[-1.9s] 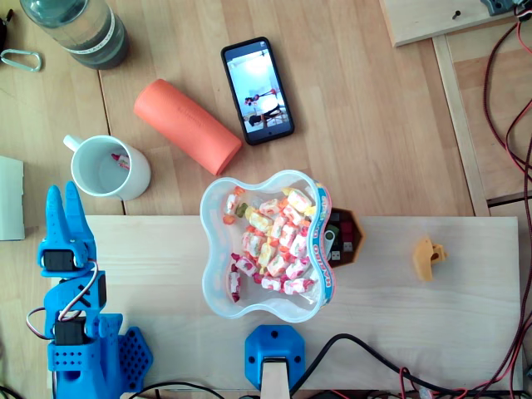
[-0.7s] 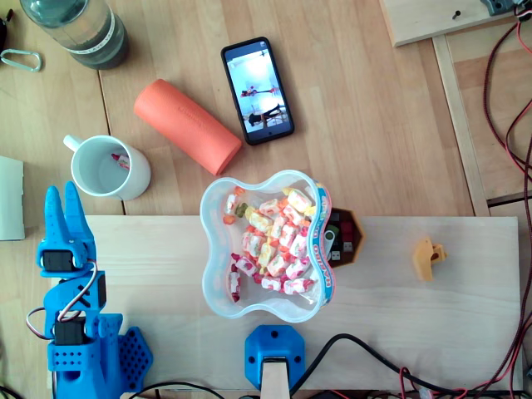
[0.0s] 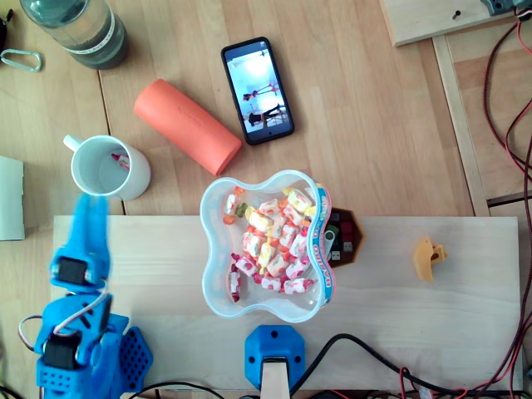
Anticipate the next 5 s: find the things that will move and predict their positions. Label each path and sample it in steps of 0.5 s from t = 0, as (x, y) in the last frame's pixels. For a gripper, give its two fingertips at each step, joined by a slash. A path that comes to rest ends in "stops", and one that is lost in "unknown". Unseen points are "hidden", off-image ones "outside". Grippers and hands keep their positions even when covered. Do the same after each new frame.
gripper: (102, 193)/(91, 192) (156, 228)/(156, 217) (196, 230)/(207, 212) (209, 241)/(222, 224) (211, 243)/(225, 227) (213, 257)/(226, 238) (228, 276)/(243, 259) (223, 280)/(239, 263) (222, 283)/(239, 265) (234, 277)/(250, 259) (236, 275)/(253, 257)

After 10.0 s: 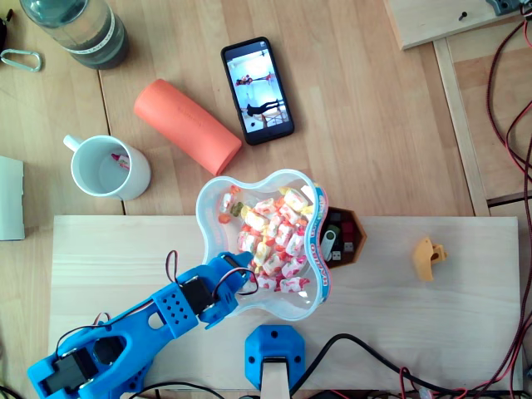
gripper: (233, 276)/(251, 258) (230, 278)/(247, 259) (229, 279)/(246, 260) (229, 279)/(246, 260) (229, 279)/(242, 265) (229, 279)/(234, 273) (229, 279)/(234, 273) (233, 276)/(238, 271) (233, 276)/(243, 265) stops

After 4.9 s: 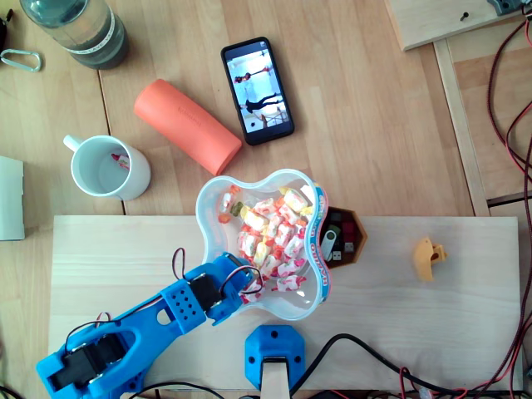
gripper: (234, 277)/(244, 266) (233, 277)/(243, 266) (234, 277)/(244, 266) (233, 277)/(234, 277) (245, 270)/(245, 269) (253, 265)/(253, 264) (260, 261)/(260, 260) (234, 277)/(234, 276) (239, 273)/(239, 272) (234, 261)/(234, 261) (225, 269)/(223, 246)

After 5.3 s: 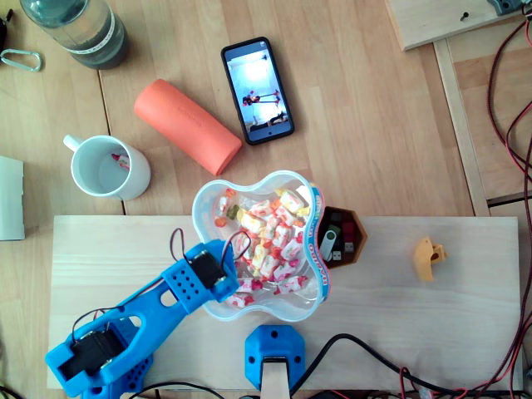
brown holder with USB sticks: (338, 237) (352, 236) stops
gripper: (222, 275)/(219, 251) (225, 286)/(223, 263) (225, 286)/(224, 263) (226, 285)/(226, 278) (232, 282)/(232, 281) (228, 267)/(228, 266) (220, 251)/(221, 250) (218, 288)/(219, 288) (227, 283)/(242, 275) (219, 287)/(247, 275) (216, 287)/(245, 282)

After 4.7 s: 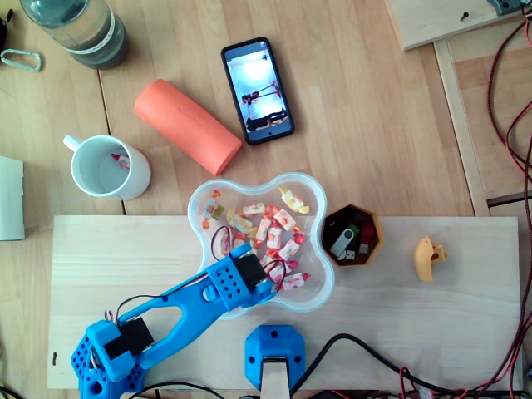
gripper: (217, 287)/(246, 278) (215, 287)/(245, 284) (217, 273)/(248, 280) (213, 276)/(242, 283) (220, 271)/(249, 278) (221, 270)/(225, 271) (221, 271)/(223, 271) (221, 271)/(222, 271) (215, 274)/(215, 274) (233, 261)/(233, 261) (241, 243)/(241, 243)

